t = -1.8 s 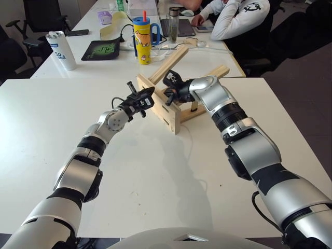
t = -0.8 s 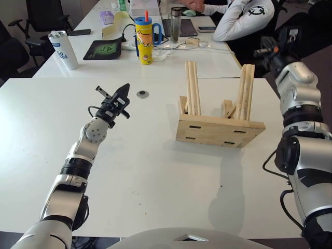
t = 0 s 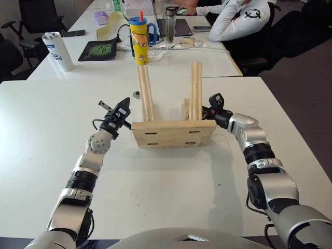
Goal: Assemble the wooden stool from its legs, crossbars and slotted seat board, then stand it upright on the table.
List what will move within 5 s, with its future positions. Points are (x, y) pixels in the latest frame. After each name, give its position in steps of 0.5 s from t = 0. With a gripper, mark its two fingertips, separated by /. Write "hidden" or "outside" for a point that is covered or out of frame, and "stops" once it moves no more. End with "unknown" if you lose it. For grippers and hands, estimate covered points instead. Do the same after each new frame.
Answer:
wooden stool: (172, 115) (155, 120) (156, 120) (163, 110) (167, 98) (164, 101) (155, 106) (155, 106) (155, 106) (158, 105) (163, 104)
left gripper: (128, 97)/(130, 99) (104, 111)/(106, 112) (120, 148)/(122, 150) (123, 131)/(125, 133) (125, 95)/(127, 97) (129, 79)/(131, 81) (123, 92)/(125, 94) (114, 91)/(116, 93) (109, 90)/(111, 91) (106, 94)/(108, 95) (111, 99)/(113, 100)
right gripper: (197, 108)/(198, 106) (213, 104)/(215, 102) (202, 144)/(204, 143) (198, 134)/(200, 132) (199, 100)/(201, 98) (200, 71)/(202, 69) (203, 80)/(205, 79) (191, 61)/(192, 59) (179, 95)/(181, 92) (199, 85)/(200, 83) (201, 81)/(202, 79)

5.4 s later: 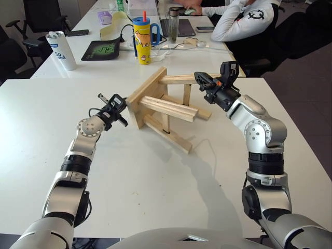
wooden stool: (166, 104) (196, 105) (197, 105) (197, 106) (197, 107) (199, 106) (201, 104) (200, 106) (200, 109) (204, 112) (205, 113)
left gripper: (127, 98)/(128, 100) (200, 112)/(201, 114) (159, 80)/(161, 82) (163, 92)/(165, 93) (167, 103)/(169, 105) (178, 116)/(179, 117) (191, 123)/(192, 125) (193, 119)/(194, 121) (196, 111)/(198, 113) (196, 109)/(198, 111) (187, 103)/(189, 104)
right gripper: (194, 74)/(196, 72) (226, 50)/(228, 48) (176, 84)/(177, 82) (175, 90)/(177, 88) (175, 96)/(176, 94) (178, 104)/(179, 102) (182, 110)/(183, 108) (189, 96)/(191, 94) (216, 65)/(218, 63) (241, 64)/(243, 62) (287, 54)/(290, 52)

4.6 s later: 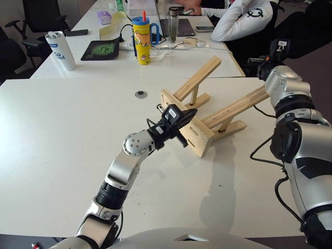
wooden stool: (205, 113) (205, 113) (195, 115) (193, 115) (189, 116) (185, 124) (181, 142) (183, 142) (189, 142) (196, 141) (203, 139)
left gripper: (196, 108)/(198, 110) (185, 101)/(187, 103) (162, 91)/(163, 93) (146, 97)/(148, 98) (132, 93)/(134, 95) (120, 87)/(122, 89) (121, 87)/(123, 88) (127, 94)/(129, 96) (140, 112)/(141, 114) (152, 130)/(153, 132) (160, 136)/(162, 138)
right gripper: (246, 65)/(248, 63) (298, 51)/(300, 49) (255, 100)/(258, 99) (227, 110)/(229, 108) (200, 110)/(202, 108) (176, 116)/(177, 114) (176, 129)/(177, 127) (194, 125)/(195, 122) (194, 125)/(195, 122) (194, 125)/(195, 122) (202, 114)/(204, 112)

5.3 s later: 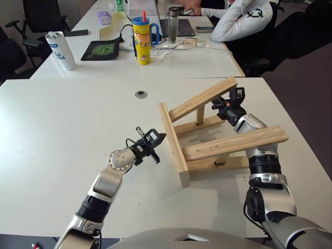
wooden stool: (208, 136) (208, 136) (206, 136) (206, 136) (208, 136) (182, 128) (167, 126) (167, 126) (167, 125) (166, 120) (162, 115)
left gripper: (165, 133)/(167, 135) (165, 132)/(167, 134) (162, 152)/(164, 154) (155, 156)/(157, 158) (147, 145)/(148, 147) (147, 142)/(148, 144) (123, 150)/(125, 153) (127, 153)/(128, 155) (130, 155)/(131, 157) (130, 152)/(132, 154) (127, 145)/(129, 147)
right gripper: (213, 98)/(215, 96) (231, 116)/(233, 114) (263, 134)/(264, 133) (269, 161)/(270, 159) (239, 183)/(240, 181) (217, 136)/(218, 134) (196, 131)/(198, 129) (204, 141)/(206, 139) (207, 147)/(209, 145) (203, 143)/(205, 141) (203, 137)/(204, 135)

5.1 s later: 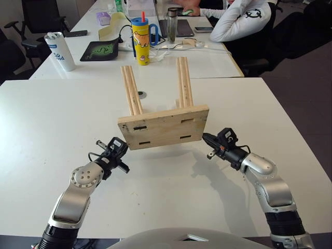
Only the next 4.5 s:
wooden stool: (161, 114) (162, 111) (156, 103) (154, 94) (155, 86) (154, 81) (153, 84) (152, 87) stops
left gripper: (126, 144)/(128, 146) (123, 135)/(125, 137) (115, 125)/(117, 127) (113, 116)/(115, 118) (111, 105)/(113, 107) (108, 97)/(110, 99) (104, 94)/(107, 96) (101, 91)/(103, 93) (100, 100)/(102, 101) (102, 126)/(105, 127)
right gripper: (202, 135)/(204, 133) (200, 135)/(201, 133) (196, 125)/(198, 123) (197, 115)/(199, 113) (200, 104)/(202, 102) (202, 97)/(203, 95) (201, 92)/(202, 90) (200, 88)/(202, 86) (203, 94)/(205, 92) (213, 116)/(215, 115)

